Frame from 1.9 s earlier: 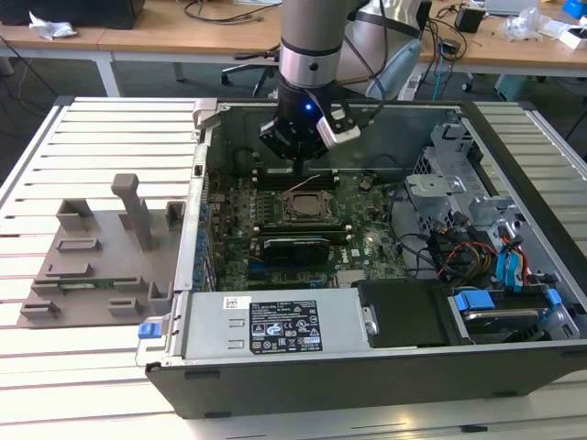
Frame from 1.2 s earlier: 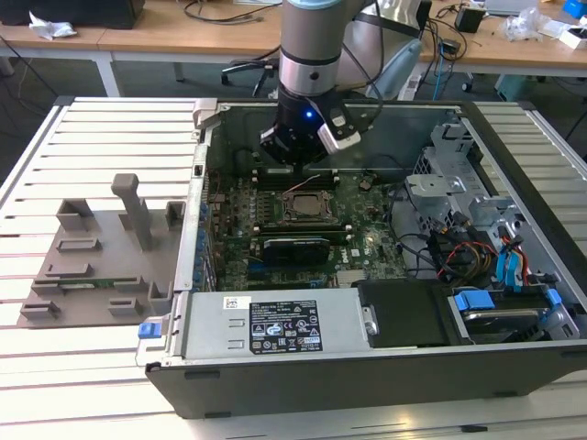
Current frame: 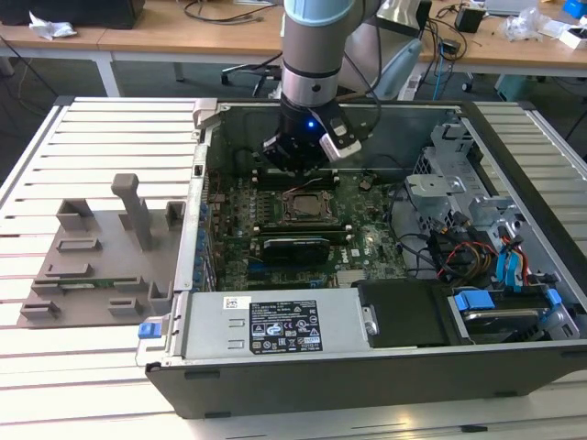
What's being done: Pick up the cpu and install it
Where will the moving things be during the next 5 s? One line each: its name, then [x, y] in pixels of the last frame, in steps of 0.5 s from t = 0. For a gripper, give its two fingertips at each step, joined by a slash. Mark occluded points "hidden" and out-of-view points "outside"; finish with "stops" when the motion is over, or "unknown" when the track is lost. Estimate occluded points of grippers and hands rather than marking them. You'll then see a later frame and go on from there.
gripper: [298, 184]/[297, 184] [301, 186]/[301, 186] [305, 188]/[305, 188] [306, 189]/[305, 189] [309, 190]/[309, 190] [312, 190]/[312, 190] [313, 191]/[313, 191] [314, 191]/[313, 191] [315, 187]/[314, 187] [315, 188]/[315, 188] [316, 192]/[316, 192]

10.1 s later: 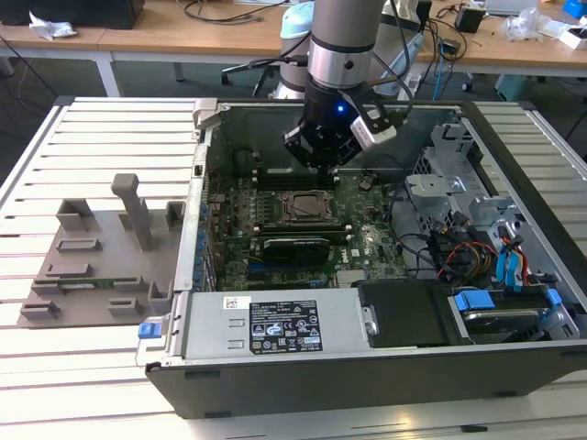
gripper: [320, 183]/[319, 183] [320, 186]/[320, 186] [321, 189]/[320, 189] [321, 190]/[321, 190] [321, 191]/[321, 191] [322, 197]/[321, 197] [321, 196]/[321, 196] [322, 203]/[322, 203] [319, 206]/[318, 206] [315, 209]/[314, 209] [309, 214]/[309, 214]

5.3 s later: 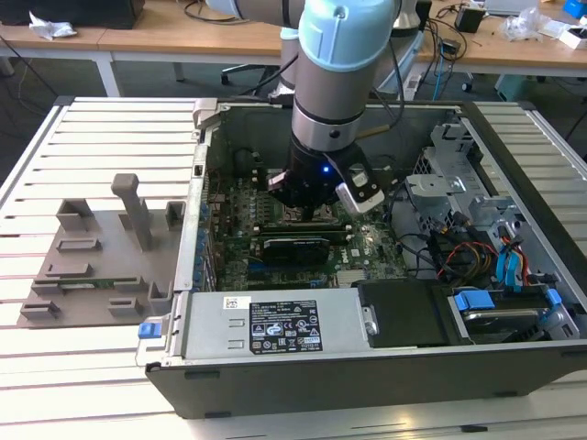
gripper: [306, 217]/[306, 217] [299, 222]/[298, 222] [293, 223]/[293, 223] [289, 223]/[289, 223] [283, 224]/[283, 224] [282, 222]/[282, 223] [282, 221]/[282, 221] [282, 223]/[281, 223] [282, 223]/[281, 223] [282, 220]/[282, 220] [287, 218]/[287, 218]

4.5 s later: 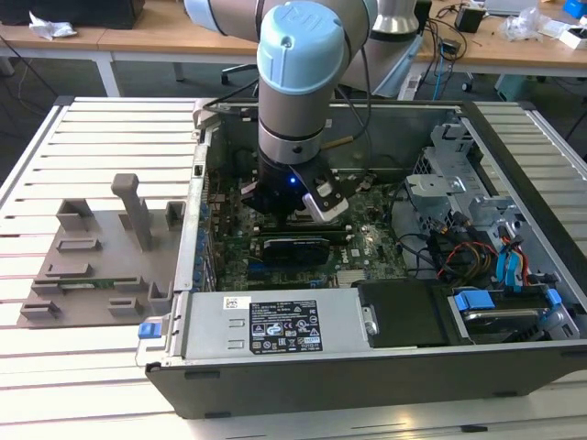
gripper: [282, 220]/[282, 220] [287, 218]/[287, 218] [297, 215]/[296, 215] [304, 213]/[304, 213] [312, 210]/[312, 210] [314, 213]/[314, 213] [314, 210]/[314, 210] [315, 208]/[314, 208] [315, 205]/[315, 205] stops

